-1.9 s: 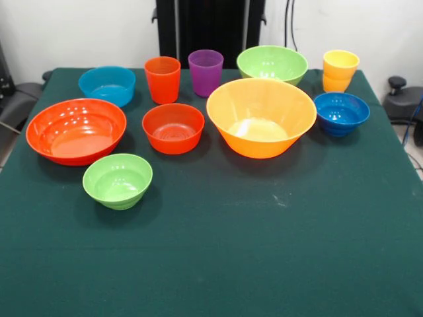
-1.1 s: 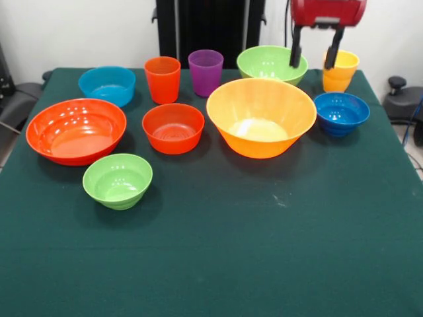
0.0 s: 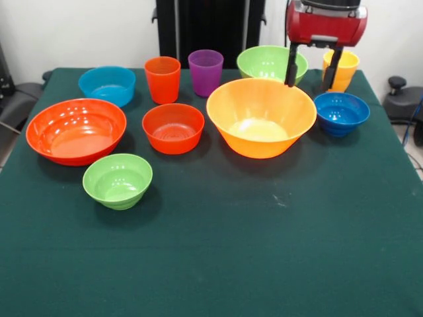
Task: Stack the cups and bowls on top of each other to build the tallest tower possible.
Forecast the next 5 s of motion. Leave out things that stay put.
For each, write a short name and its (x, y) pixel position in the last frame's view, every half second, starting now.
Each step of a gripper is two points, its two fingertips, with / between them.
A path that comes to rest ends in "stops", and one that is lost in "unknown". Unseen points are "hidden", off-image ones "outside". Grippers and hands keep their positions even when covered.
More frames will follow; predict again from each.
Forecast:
gripper: (328, 87)/(301, 85) (332, 81)/(304, 79) (322, 80)/(292, 77) (320, 81)/(291, 78) (321, 80)/(291, 77) (311, 83)/(282, 80) (302, 77)/(274, 74) (266, 76)/(237, 72) (254, 78)/(226, 74) stops

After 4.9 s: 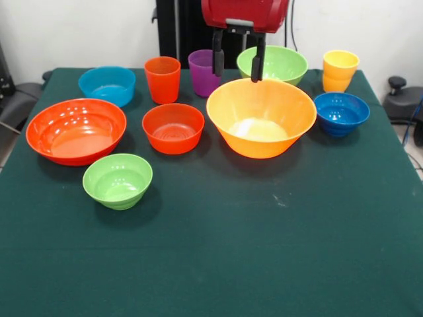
gripper: (255, 79)/(227, 75) (254, 75)/(225, 71) (198, 64)/(173, 59) (167, 68)/(143, 63) (172, 79)/(148, 74) (187, 85)/(163, 81) (198, 81)/(173, 77) (206, 77)/(181, 73) (198, 73)/(174, 68) (167, 68)/(145, 62) (160, 72)/(137, 66)

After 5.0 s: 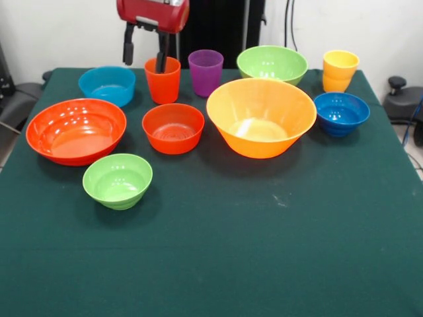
gripper: (160, 72)/(137, 66) (161, 86)/(137, 81) (167, 92)/(145, 87) (161, 92)/(140, 87) (154, 93)/(133, 87) (138, 91)/(118, 86) (138, 93)/(119, 88) (148, 99)/(129, 95) (154, 101)/(135, 97) (151, 99)/(133, 96) (148, 98)/(130, 94)

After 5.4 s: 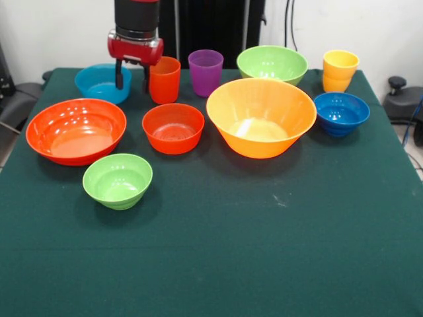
gripper: (147, 94)/(129, 91) (144, 89)/(126, 85) (140, 87)/(122, 83) (146, 93)/(128, 89) (150, 95)/(132, 92) (147, 93)/(129, 89) (149, 92)/(131, 89) (147, 93)/(129, 90) (141, 97)/(122, 93) (135, 99)/(121, 97) (128, 98)/(128, 98)

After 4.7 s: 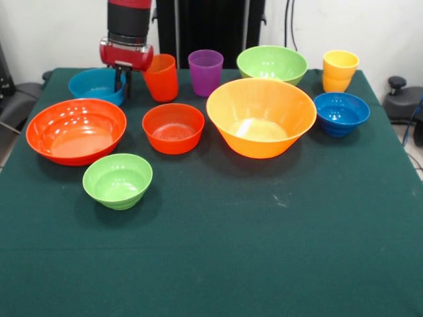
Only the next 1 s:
light blue bowl: (97, 88) (95, 87) (88, 45)
gripper: (129, 99)/(129, 99) (127, 95)/(127, 95) (123, 55)/(123, 55)

